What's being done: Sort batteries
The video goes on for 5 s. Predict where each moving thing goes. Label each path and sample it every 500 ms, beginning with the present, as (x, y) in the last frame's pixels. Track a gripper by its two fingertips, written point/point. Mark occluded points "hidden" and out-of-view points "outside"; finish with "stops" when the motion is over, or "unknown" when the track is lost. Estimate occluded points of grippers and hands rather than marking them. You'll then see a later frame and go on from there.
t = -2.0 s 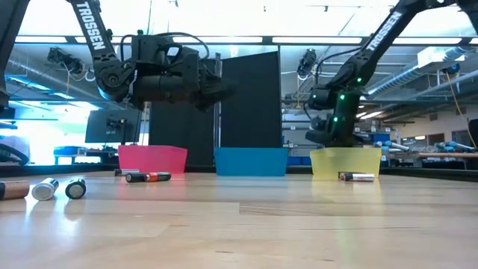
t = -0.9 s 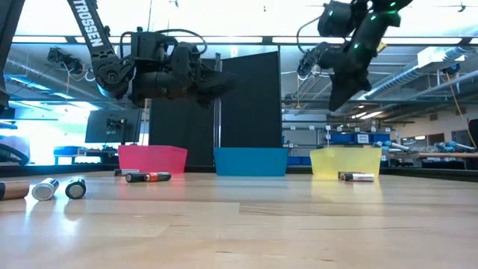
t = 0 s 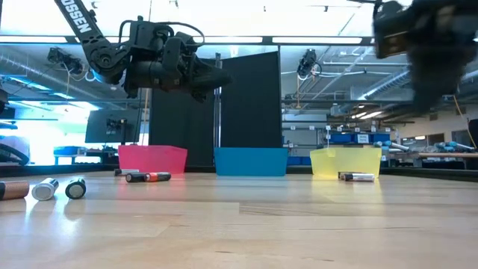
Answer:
silver battery: hidden hidden hidden hidden hidden hidden hidden hidden hidden (356, 103) (255, 69)
robot's left gripper: (232, 78)/(231, 74) (233, 78)/(232, 74) (233, 83)/(232, 79) (233, 86)/(232, 82) (233, 89)/(232, 85) (232, 90)/(232, 87) (232, 91)/(231, 87) (232, 91)/(232, 87) (232, 91)/(232, 86) (233, 86)/(233, 77) (237, 71)/(232, 48)
robot's right gripper: (421, 113)/(421, 114) outside outside outside outside outside outside outside outside (316, 107)/(315, 98) (244, 66)/(249, 60)

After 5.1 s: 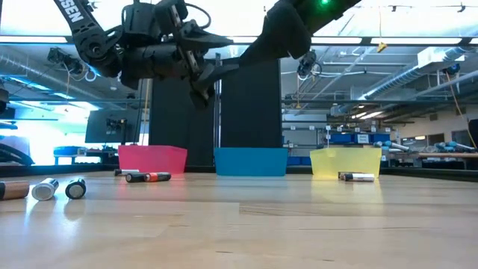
silver battery: (235, 62) (238, 52) (236, 43) (227, 49) (217, 54) hidden hidden hidden hidden hidden hidden
robot's left gripper: (239, 66)/(233, 42) (243, 61)/(238, 37) (246, 43)/(243, 33) (245, 35)/(243, 29) (222, 51)/(221, 46) (184, 90)/(184, 89) (162, 141)/(163, 140) (155, 164)/(157, 164) (154, 171)/(156, 171) (163, 156)/(169, 156) (168, 109)/(174, 108)
robot's right gripper: (242, 63)/(247, 58) (236, 54)/(241, 49) (232, 50)/(238, 45) (234, 53)/(243, 45) (265, 82)/(267, 78) (286, 125)/(286, 125) (274, 133)/(274, 133) (269, 128)/(269, 128) stops

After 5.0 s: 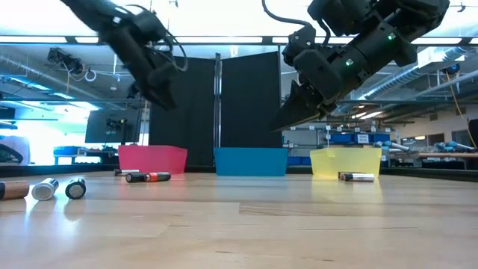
slim white and black battery: (126, 173) (126, 173) (126, 173) (126, 173) (126, 173) (126, 173) (126, 173) (155, 142) (181, 107) (204, 65) (226, 24)
robot's left gripper: (168, 109)/(174, 108) (147, 121)/(152, 116) (117, 154)/(124, 154) (115, 166)/(122, 167) (116, 168)/(123, 167) (119, 172)/(125, 172) (119, 179)/(123, 179) (127, 171)/(128, 170) (188, 79)/(188, 76) (194, 31)/(193, 26) (226, 17)/(225, 12)
robot's right gripper: (270, 129)/(270, 129) (269, 128)/(269, 128) (269, 128)/(269, 128) (269, 128)/(269, 128) (269, 127)/(269, 127) (267, 125)/(267, 125) (267, 125)/(267, 126) (267, 126)/(267, 126) (240, 74)/(240, 74) (230, 9)/(230, 24) outside/(228, 19)

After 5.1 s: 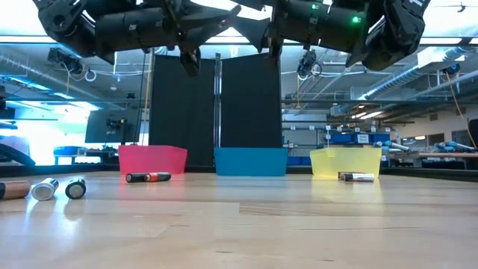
slim white and black battery: (231, 16) (238, 14) (245, 12) (279, 51) (322, 115) (332, 143) hidden hidden hidden hidden hidden
robot's left gripper: (230, 21)/(229, 16) (233, 22)/(232, 17) (235, 42)/(234, 32) (232, 63)/(233, 55) (231, 66)/(233, 59) (230, 71)/(232, 64) (230, 73)/(231, 67) (230, 74)/(231, 67) (230, 75)/(231, 68) (230, 75)/(231, 68) (226, 87)/(227, 84)
robot's right gripper: outside/(228, 18) outside/(228, 6) outside (274, 49)/(276, 51) (315, 116)/(318, 117) (329, 157)/(332, 158) (331, 166)/(336, 167) (330, 138)/(338, 139) (343, 118)/(344, 119) (333, 115)/(333, 115) (337, 128)/(337, 128)

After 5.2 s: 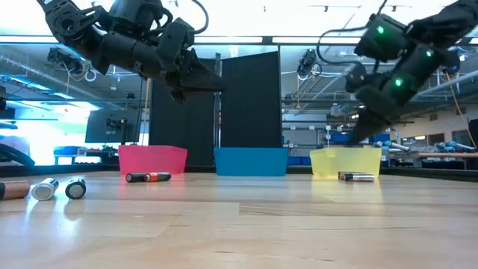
black battery: (353, 176) (353, 176) (350, 176) (350, 176) (350, 176) (350, 176) (347, 176) (338, 158) (277, 93) (253, 122) hidden
robot's left gripper: (226, 88)/(227, 85) (226, 88)/(226, 85) (226, 88)/(226, 86) (226, 88)/(226, 86) (226, 88)/(226, 85) (226, 88)/(226, 85) (226, 88)/(226, 85) (227, 83)/(228, 81) (222, 65)/(222, 62) stops
robot's right gripper: (348, 145)/(349, 145) (357, 161)/(358, 160) (356, 178)/(358, 175) (351, 170)/(353, 168) (354, 178)/(355, 174) (354, 179)/(356, 176) (354, 178)/(354, 178) (344, 160)/(344, 160) (282, 96)/(284, 97) (252, 118)/(254, 118) (260, 156)/(262, 156)

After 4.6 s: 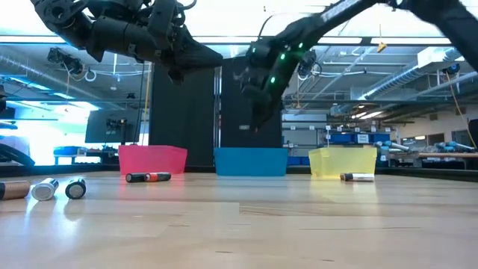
robot's left gripper: (222, 62)/(222, 59) (222, 62)/(222, 59) (221, 63)/(221, 60) (221, 64)/(221, 61) (219, 65)/(220, 62) (201, 69)/(200, 67) (157, 80)/(156, 77) (65, 81)/(64, 76) (1, 106)/outside outside outside
robot's right gripper: (252, 128)/(253, 128) (260, 159)/(262, 159) (264, 168)/(266, 168) (262, 169)/(267, 169) (257, 141)/(257, 141) (244, 124)/(244, 124) (262, 105)/(263, 105) (267, 98)/(267, 99) (269, 97)/(269, 97) (268, 96)/(268, 96) (272, 89)/(272, 89)

